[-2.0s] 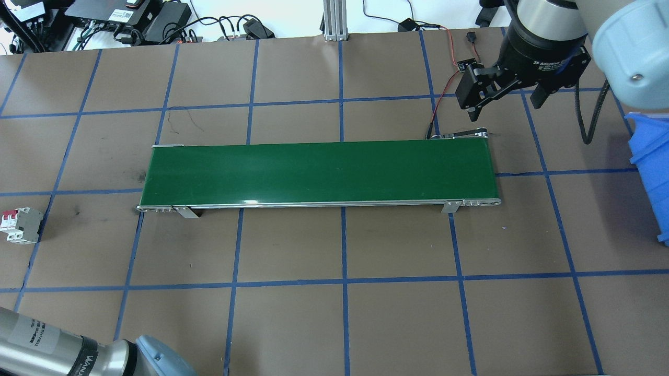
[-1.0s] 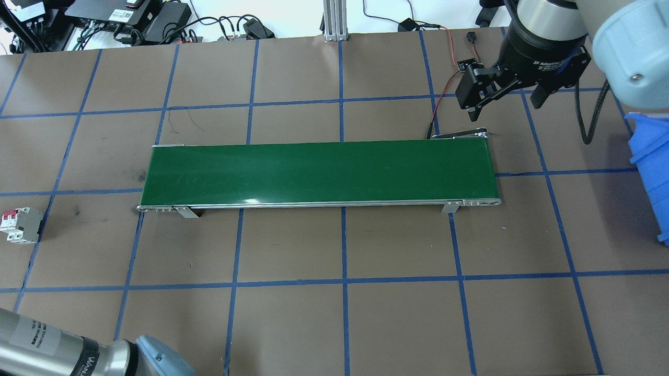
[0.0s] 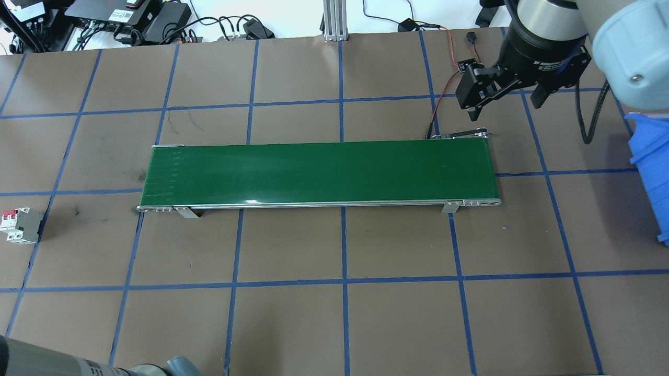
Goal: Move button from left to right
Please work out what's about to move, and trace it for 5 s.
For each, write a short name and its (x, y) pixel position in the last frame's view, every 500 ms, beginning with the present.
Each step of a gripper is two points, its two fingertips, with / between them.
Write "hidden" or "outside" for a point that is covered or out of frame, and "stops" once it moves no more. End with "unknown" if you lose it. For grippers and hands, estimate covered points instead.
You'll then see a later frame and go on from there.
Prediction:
green push button: hidden (72, 114) (133, 129) (161, 147) (161, 158) (153, 164) (156, 168) (160, 170) (172, 173) (196, 172) (226, 172)
left gripper: outside (63, 121)/(85, 108) (126, 139)/(143, 123) (156, 157)/(168, 139) (158, 169)/(166, 150) (151, 175)/(158, 156) (154, 178)/(161, 159) (158, 180)/(164, 162) (153, 189)/(163, 158) (152, 191)/(162, 154) (153, 189)/(177, 154)
right gripper: (474, 120)/(536, 108) (474, 120)/(536, 108) (474, 121)/(536, 109) (474, 121)/(536, 109) (474, 121)/(536, 109) (474, 121)/(536, 109) (474, 121)/(536, 109) (474, 121)/(536, 109) (474, 121)/(536, 109) (474, 121)/(536, 109) (463, 131)/(520, 123)

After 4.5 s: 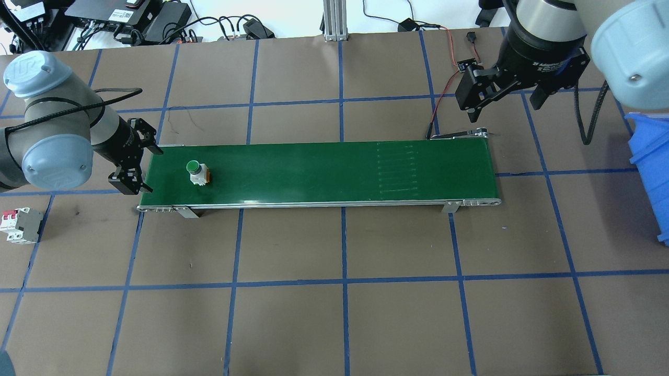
green push button: (198, 172) (228, 171) (248, 171) (277, 171) (311, 170) (343, 169) (371, 169) (401, 168) (429, 163) (520, 135) (648, 114)
left gripper: (152, 191)/(162, 154) (153, 189)/(178, 154) (157, 170)/(192, 140) (165, 126)/(213, 102) (169, 91)/(229, 71) (164, 85)/(229, 67) (160, 79)/(225, 61) (156, 69)/(222, 50) stops
right gripper: (474, 121)/(536, 109) (462, 132)/(518, 124) (447, 144)/(497, 139) (428, 149)/(474, 148) (413, 151)/(457, 154) (405, 150)/(449, 155) (390, 153)/(433, 158) (385, 163)/(425, 165) (416, 164)/(440, 162) (507, 137)/(531, 130) (630, 121)/(656, 112)

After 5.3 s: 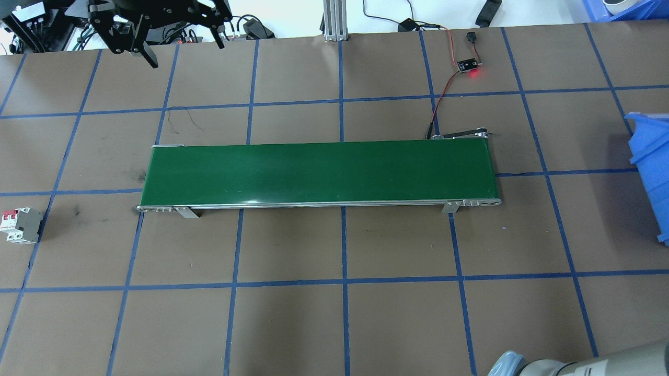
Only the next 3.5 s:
right gripper: outside outside outside outside outside (626, 125)/(658, 117) (481, 119)/(537, 108) (453, 110)/(512, 100)

